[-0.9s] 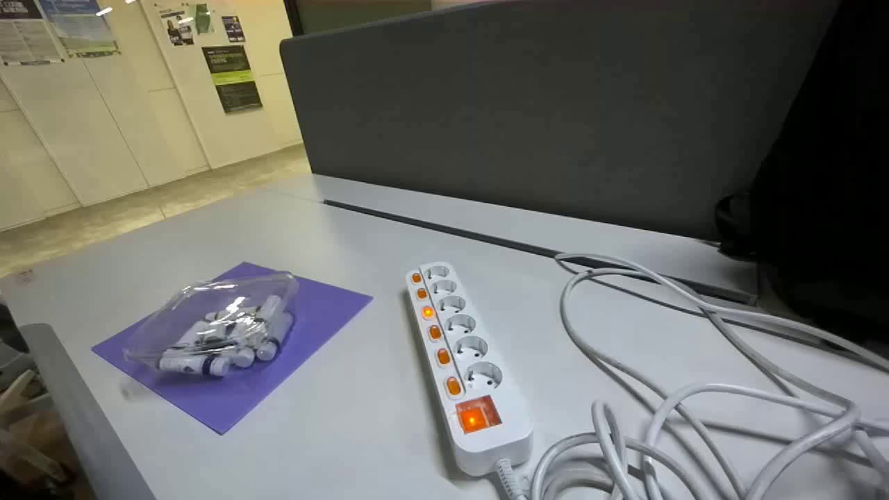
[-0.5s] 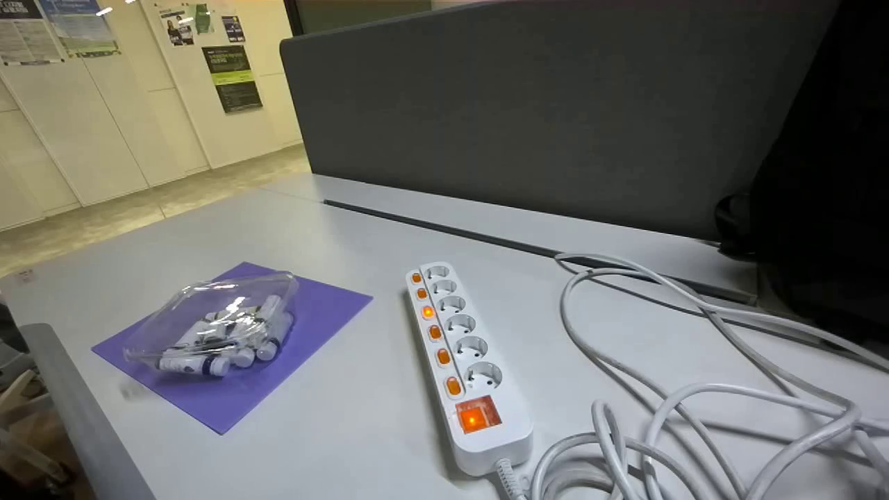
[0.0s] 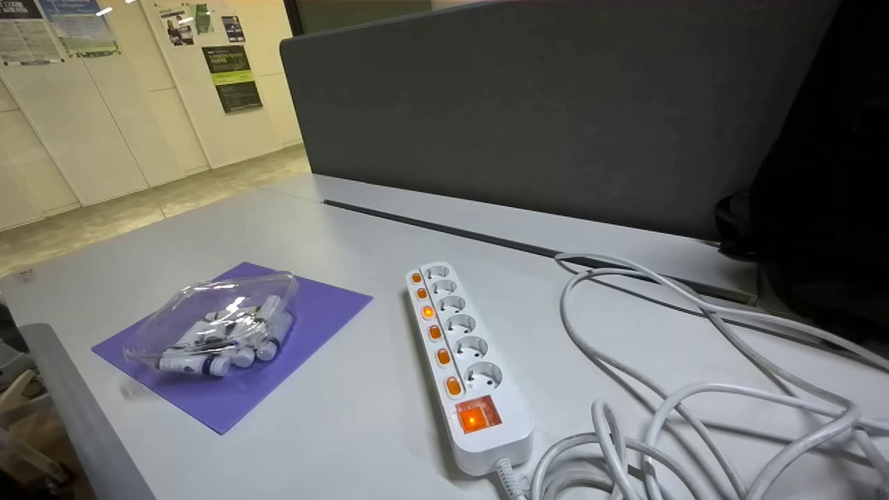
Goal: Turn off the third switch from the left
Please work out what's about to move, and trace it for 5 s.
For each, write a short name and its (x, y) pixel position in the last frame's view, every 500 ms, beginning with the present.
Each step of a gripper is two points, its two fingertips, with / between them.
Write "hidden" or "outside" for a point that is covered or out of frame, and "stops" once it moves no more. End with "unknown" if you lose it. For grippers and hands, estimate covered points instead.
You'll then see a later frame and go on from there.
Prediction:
gripper: outside outside (331, 83)/(271, 103) (387, 162)/(343, 153) (389, 178)/(346, 167) (419, 241)/(395, 229) (425, 259)/(424, 259) (418, 285)/(418, 285) (416, 293)/(416, 292) (427, 301)/(427, 301) (430, 310)/(430, 310)

